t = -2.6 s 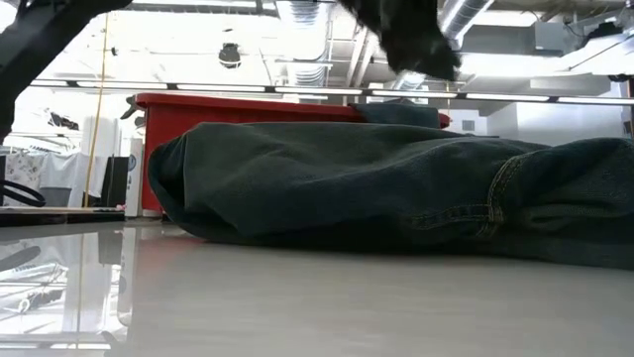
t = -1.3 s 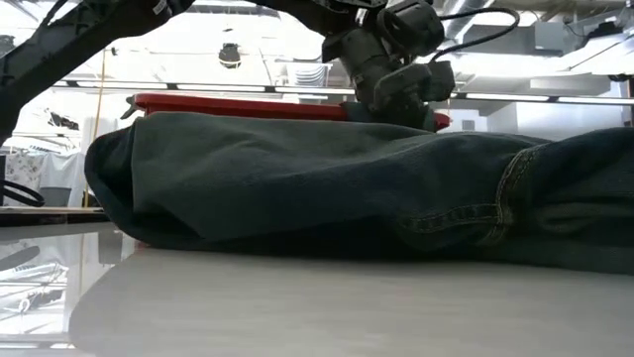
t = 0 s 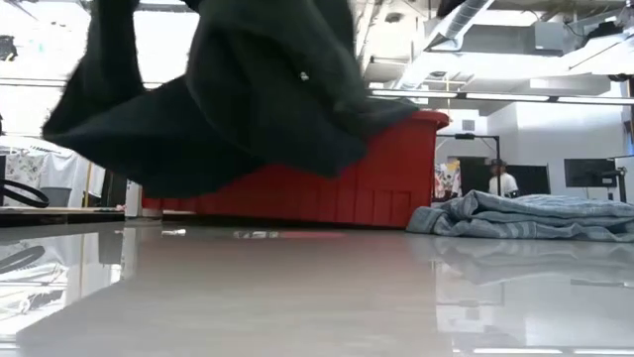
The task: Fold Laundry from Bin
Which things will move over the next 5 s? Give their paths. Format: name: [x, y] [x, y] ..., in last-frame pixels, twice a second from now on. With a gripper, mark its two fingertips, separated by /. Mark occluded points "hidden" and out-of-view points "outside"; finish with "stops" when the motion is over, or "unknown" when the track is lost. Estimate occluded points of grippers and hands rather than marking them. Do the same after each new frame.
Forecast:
dark blue jeans: [228, 84] [187, 94] [184, 94] [177, 94] [171, 92] [173, 84] [205, 59] [243, 34] [193, 31] [179, 58] [193, 87]
robot's right gripper: outside/[442, 11] [294, 20]/[329, 69] [318, 61]/[348, 93] [308, 93]/[324, 132] [268, 80]/[272, 124] outside outside outside outside stops

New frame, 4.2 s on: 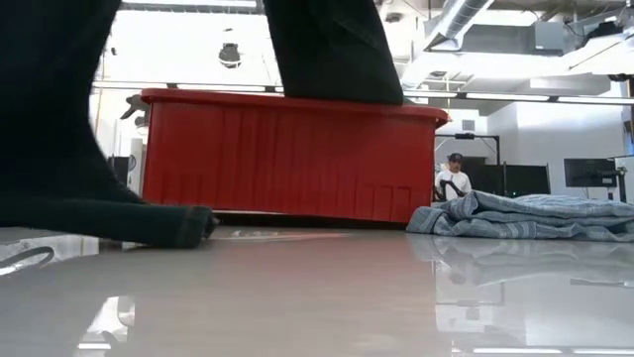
dark blue jeans: [173, 35] [183, 74] [200, 96] [217, 117] [220, 127] [227, 126] [233, 133] [224, 138] [212, 137] [204, 142] [215, 172]
robot's right gripper: outside outside outside outside [404, 7]/[405, 7] outside outside [334, 40]/[335, 41] outside outside/[285, 0] outside

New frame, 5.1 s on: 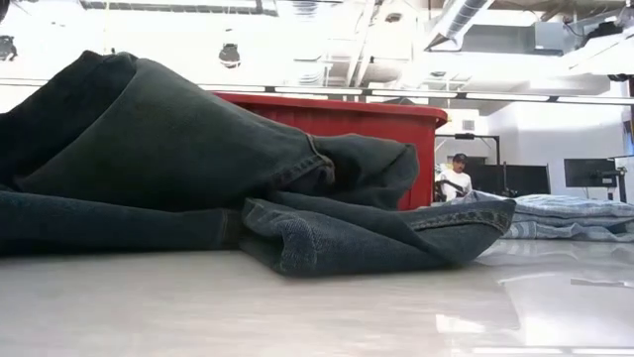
dark blue jeans: [218, 178] [218, 178] [218, 179] [218, 180] [218, 180] [223, 178] [218, 144] [243, 159] [258, 169] stops
robot's left gripper: outside outside outside outside outside outside outside outside [92, 25]/[94, 14] [88, 82]/[82, 76] [89, 25]/[89, 17]
robot's right gripper: outside outside outside outside/[29, 138] [74, 251]/[118, 220] [135, 194]/[137, 193] outside outside outside outside outside

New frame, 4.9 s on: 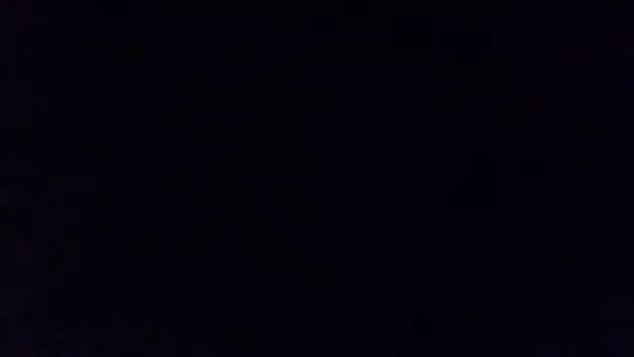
dark blue jeans: [258, 169] [258, 169] [258, 169] [258, 169] [258, 169] [258, 169] [258, 169] [242, 165] [261, 157] [292, 144] [317, 139]
robot's left gripper: [88, 19]/[87, 14] [72, 123]/[82, 105] [35, 196]/[78, 182] [6, 200]/[67, 183] [31, 225]/[95, 201] [39, 238]/[75, 226] [118, 180]/[120, 179] [116, 127]/[117, 126] [64, 125]/[66, 124] [97, 112]/[99, 111] [172, 59]/[172, 58]
robot's right gripper: outside outside outside outside outside outside outside [462, 40]/[464, 41] [529, 57]/[529, 58] [540, 106]/[540, 106] [506, 87]/[507, 87]

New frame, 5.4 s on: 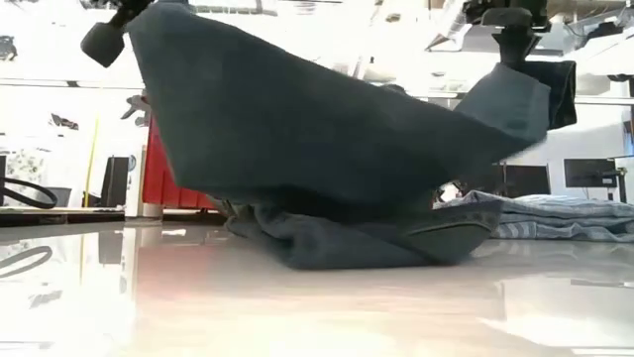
dark blue jeans: [327, 149] [366, 149] [338, 171] [318, 178] [299, 178] [283, 173] [279, 164] [292, 156] [295, 156] [287, 166] [287, 169]
robot's left gripper: [211, 43]/[212, 43] outside outside [98, 103]/[100, 103] [28, 212]/[32, 211] outside outside outside outside outside outside
robot's right gripper: [513, 78]/[513, 78] [527, 44]/[527, 44] outside outside outside outside outside outside outside outside outside

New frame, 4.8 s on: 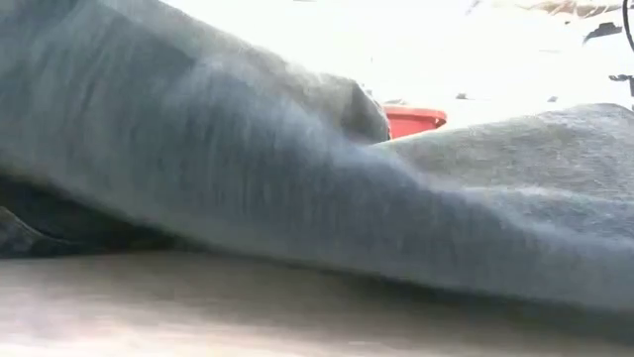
dark blue jeans: [287, 169] [287, 171] [287, 171] [287, 171] [288, 170] [296, 181] [317, 214] [332, 220] [332, 223] [330, 225] [326, 229]
robot's left gripper: outside [136, 68]/[167, 57] [207, 163]/[231, 153] [210, 209]/[228, 205] [190, 233]/[199, 230] [196, 132]/[197, 131] [173, 44]/[174, 43] [113, 77]/[122, 74] [147, 65]/[159, 58] [83, 197]/[86, 196] outside

